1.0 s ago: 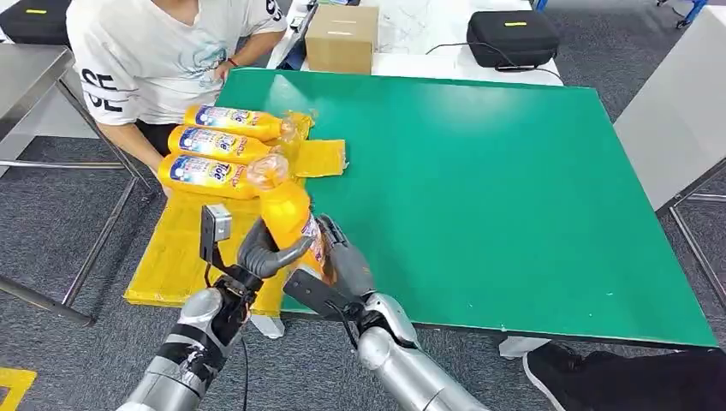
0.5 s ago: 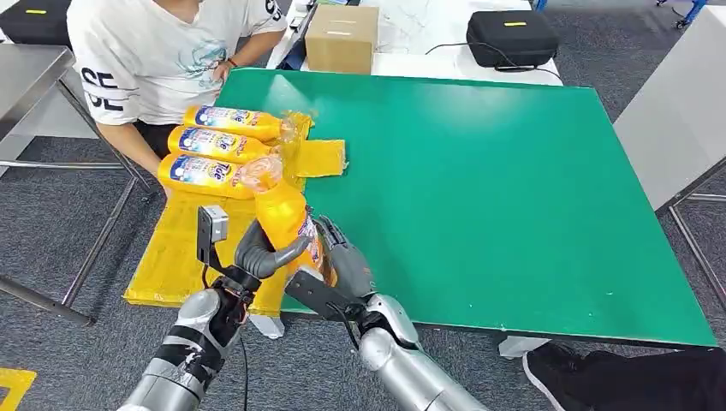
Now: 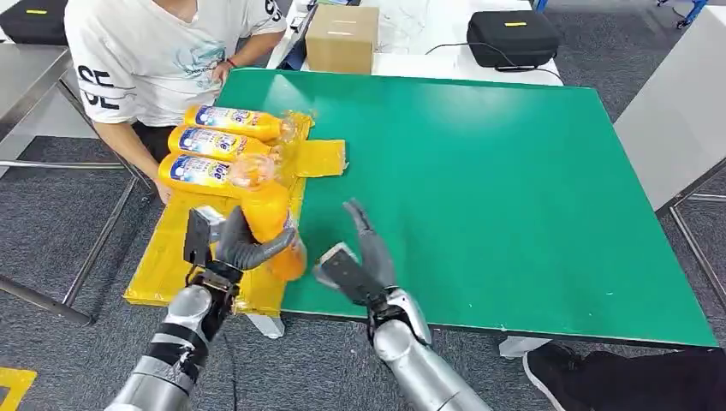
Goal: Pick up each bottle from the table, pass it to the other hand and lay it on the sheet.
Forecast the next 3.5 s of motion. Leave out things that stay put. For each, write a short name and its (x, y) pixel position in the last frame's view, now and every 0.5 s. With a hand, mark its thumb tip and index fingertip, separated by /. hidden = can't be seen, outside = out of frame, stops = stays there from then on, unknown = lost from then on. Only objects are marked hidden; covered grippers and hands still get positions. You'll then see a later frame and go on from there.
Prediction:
orange detergent bottle: (271, 223) (245, 228) (218, 233) (192, 238) (194, 239) stops
left robot hand: (294, 230)/(243, 207) (267, 239)/(236, 212) (240, 247)/(229, 216) (213, 255)/(222, 221) (219, 253)/(233, 218) (224, 250)/(243, 214) (233, 243)/(241, 196) (247, 230)/(220, 157)
right robot hand: (315, 269)/(352, 201) (334, 252)/(376, 186) (352, 234)/(401, 171) (370, 217)/(425, 156) (368, 218)/(422, 156) (365, 219)/(419, 156) (363, 221)/(416, 156) (360, 221)/(412, 158)

